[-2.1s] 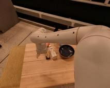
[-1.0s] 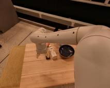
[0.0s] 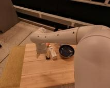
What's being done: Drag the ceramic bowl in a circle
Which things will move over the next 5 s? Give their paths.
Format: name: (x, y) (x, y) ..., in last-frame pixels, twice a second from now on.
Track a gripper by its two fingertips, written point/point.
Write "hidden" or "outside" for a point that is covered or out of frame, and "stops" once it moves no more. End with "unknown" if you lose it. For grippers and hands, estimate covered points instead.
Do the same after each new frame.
dark ceramic bowl: (67, 52) (67, 52) (67, 52) (67, 52) (67, 52) (67, 52) (67, 52) (67, 52) (65, 51) (63, 51) (65, 54)
robot's right gripper: (38, 58)/(49, 56) (41, 49)/(51, 47) (51, 46)/(61, 46) (61, 49)/(71, 51) (64, 50)/(74, 53) (65, 51)/(75, 53) (69, 53)/(78, 55) (68, 53)/(76, 57) (70, 54)/(72, 55) (68, 53)/(69, 53) (73, 57)/(73, 58)

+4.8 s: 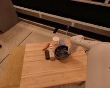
dark ceramic bowl: (62, 52) (68, 55) (71, 52) (68, 49) (63, 50) (62, 53) (66, 55) (68, 53) (66, 50) (62, 50) (64, 50)
robot's right gripper: (70, 55)/(71, 55) (76, 58)/(77, 58) (78, 53)/(79, 53) (72, 51)/(73, 51) (68, 50)/(69, 50) (69, 54)/(69, 54) (75, 58)/(75, 58) (76, 54)/(76, 55) (72, 50)/(72, 50) (68, 51)/(69, 51) (70, 55)/(71, 55)

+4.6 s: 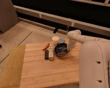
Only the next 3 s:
dark ceramic bowl: (62, 50) (65, 50) (67, 51) (70, 51) (68, 51) (65, 51) (63, 52)
robot's right gripper: (68, 51)/(69, 51) (71, 56)/(72, 56) (77, 58)/(78, 58) (76, 52)/(77, 52) (71, 50)/(72, 50) (67, 53)/(72, 54) (65, 52)/(75, 54)

